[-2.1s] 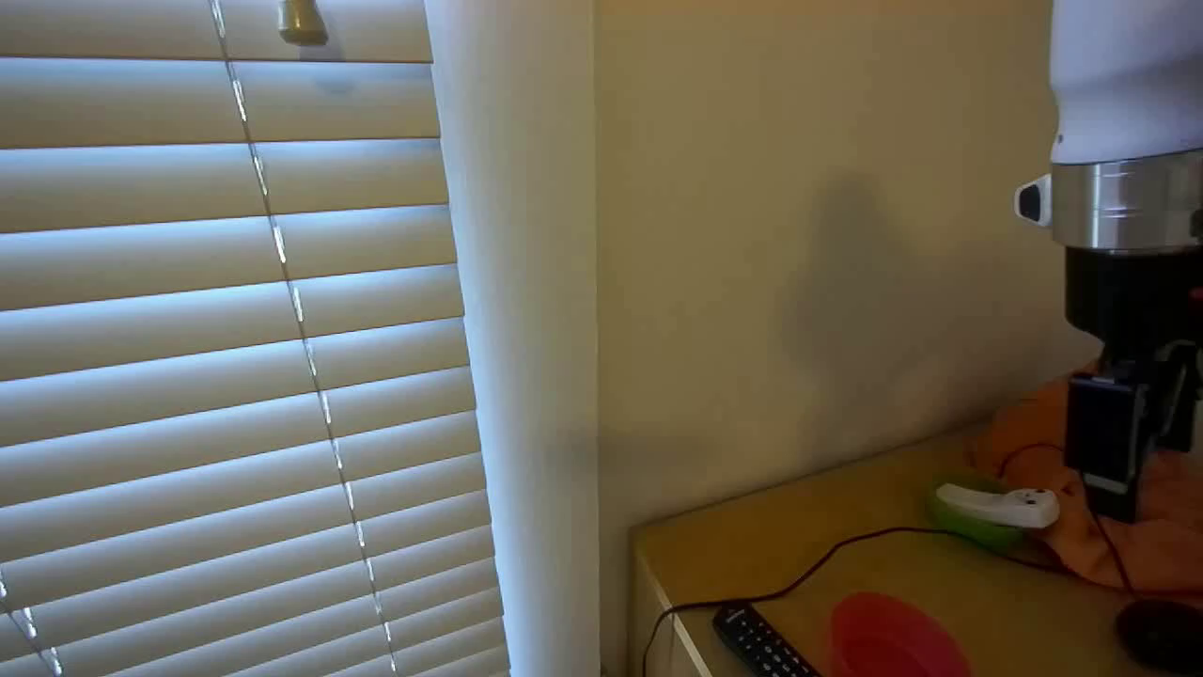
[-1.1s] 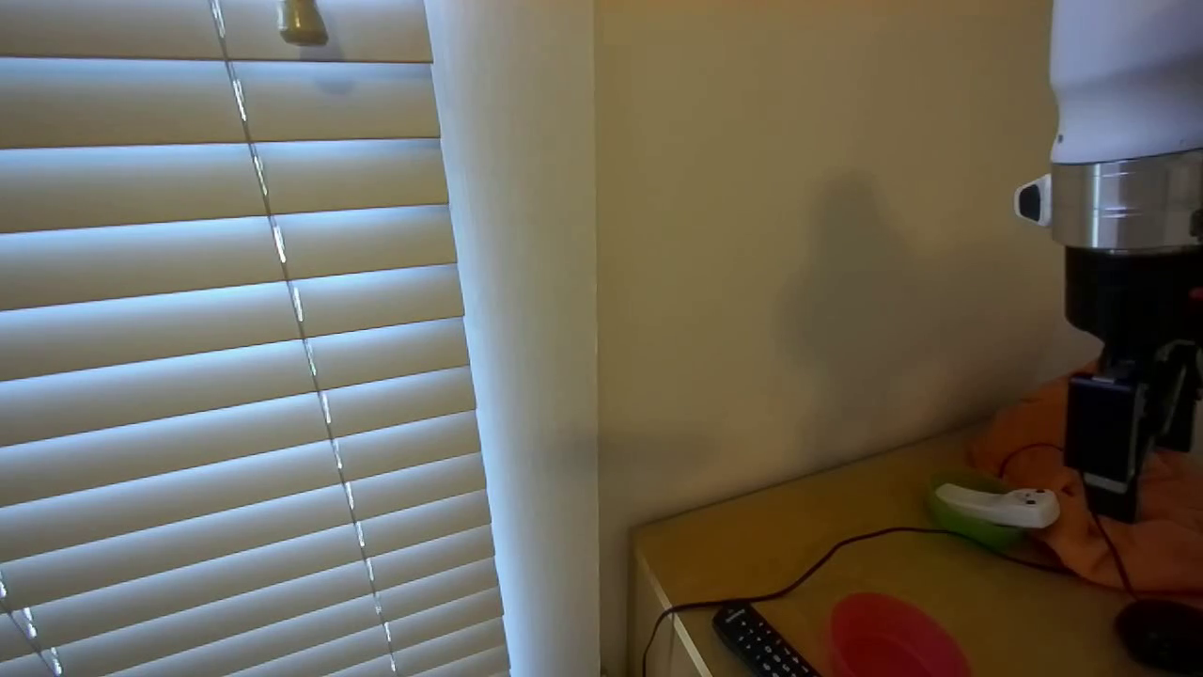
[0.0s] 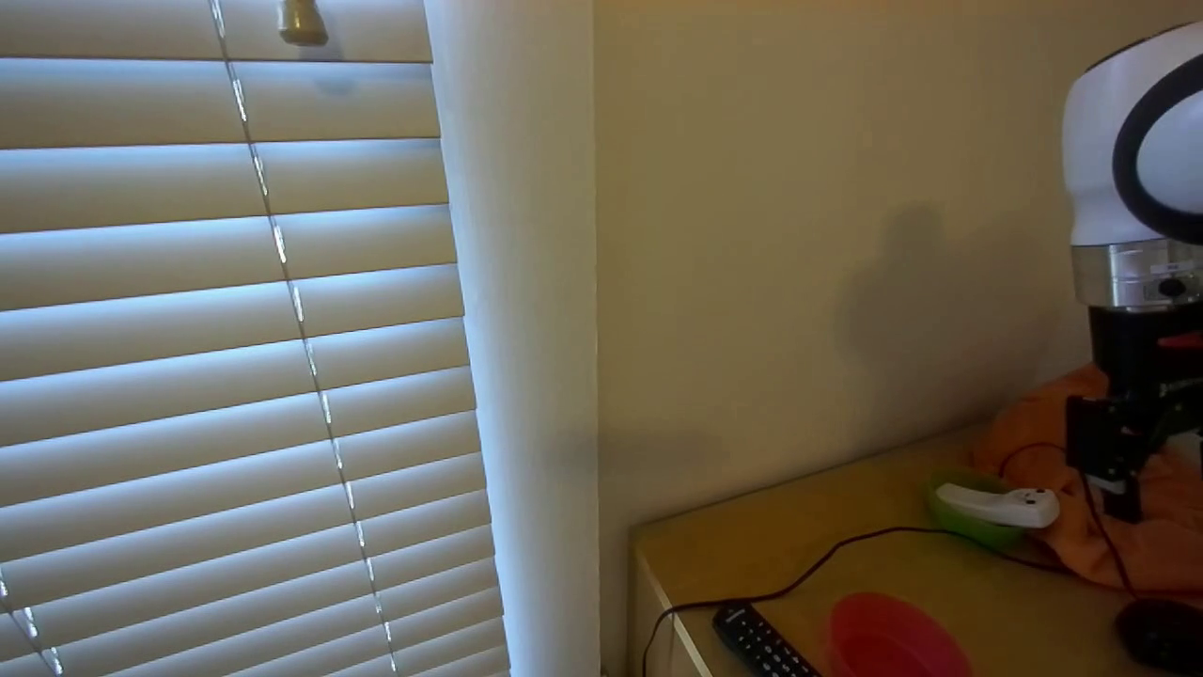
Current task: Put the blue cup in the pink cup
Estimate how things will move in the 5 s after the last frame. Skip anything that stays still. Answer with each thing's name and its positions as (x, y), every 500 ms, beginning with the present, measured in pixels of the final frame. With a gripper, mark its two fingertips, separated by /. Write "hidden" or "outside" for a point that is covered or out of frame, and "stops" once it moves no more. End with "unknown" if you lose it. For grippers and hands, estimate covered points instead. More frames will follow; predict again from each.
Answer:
gripper: outside/(1126, 519) outside/(1124, 490) outside/(1114, 488) outside/(1173, 500) outside outside outside outside outside outside outside

